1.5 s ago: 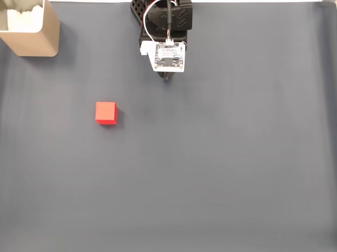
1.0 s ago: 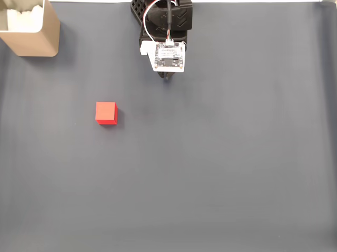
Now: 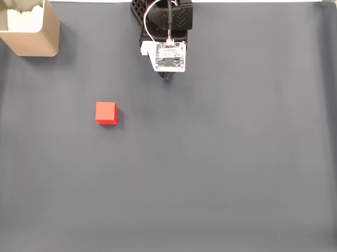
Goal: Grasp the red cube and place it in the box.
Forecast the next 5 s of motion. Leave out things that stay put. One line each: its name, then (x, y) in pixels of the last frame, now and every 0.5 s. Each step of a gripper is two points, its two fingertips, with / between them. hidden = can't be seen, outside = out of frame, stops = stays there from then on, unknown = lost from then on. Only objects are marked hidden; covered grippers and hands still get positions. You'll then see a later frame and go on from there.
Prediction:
gripper: (170, 74)/(170, 74) (170, 74)/(170, 74) (170, 73)/(170, 73) (168, 74)/(168, 74) (166, 87)/(166, 87) (165, 90)/(165, 90) (165, 88)/(165, 87) (143, 83)/(144, 83) (117, 78)/(118, 77) (95, 79)/(96, 78) (93, 86)/(93, 85)

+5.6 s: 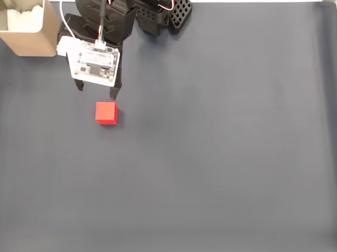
gripper: (86, 99)/(92, 83) (82, 108)/(89, 83) (87, 111)/(93, 82) (90, 117)/(96, 86) (90, 120)/(97, 88) (90, 122)/(98, 89) (92, 121)/(102, 89) (95, 119)/(108, 87) (95, 120)/(111, 91) (98, 117)/(113, 88) (97, 118)/(108, 90)

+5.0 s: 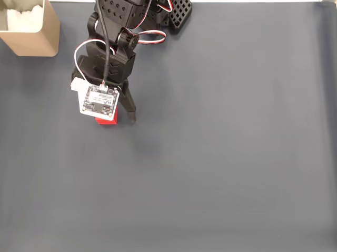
red cube: (106, 113) (106, 113) (106, 113) (106, 113) (108, 113) (110, 112) (109, 104) (104, 89) (93, 74) (81, 60) (56, 47)
gripper: (97, 118)/(108, 90) (96, 122)/(106, 92) (97, 123)/(106, 92) (97, 123)/(105, 92) (102, 121)/(106, 103) (101, 119)/(105, 105) (103, 114)/(106, 102) (100, 100)/(106, 88) (89, 88)/(100, 76) (64, 75)/(78, 66) (29, 64)/(46, 58)

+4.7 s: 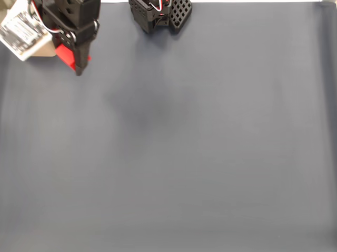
red cube: (72, 55) (46, 42) (27, 27) (21, 17) (18, 12) (16, 8) (13, 3) (8, 0) (5, 1) stops
gripper: (52, 71)/(67, 63) (15, 59)/(34, 54) outside/(10, 44) outside outside outside outside outside outside outside outside

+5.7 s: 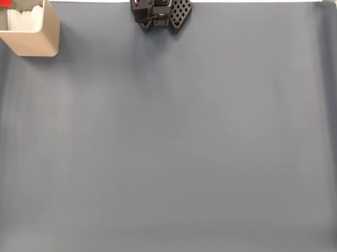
red cube: (4, 1) (24, 25) (30, 23) (30, 23) (30, 23) (30, 23) hidden (30, 23) stops
gripper: outside outside outside/(20, 26) outside/(19, 25) outside/(13, 25) outside outside (86, 113)/(86, 113) (152, 105)/(152, 105) (167, 96)/(167, 96) (167, 95)/(167, 95)

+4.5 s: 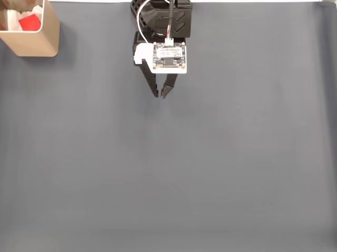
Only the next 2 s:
gripper: (167, 96)/(167, 96) (167, 95)/(167, 95) (169, 90)/(169, 90) (167, 76)/(167, 76) (167, 73)/(167, 73)

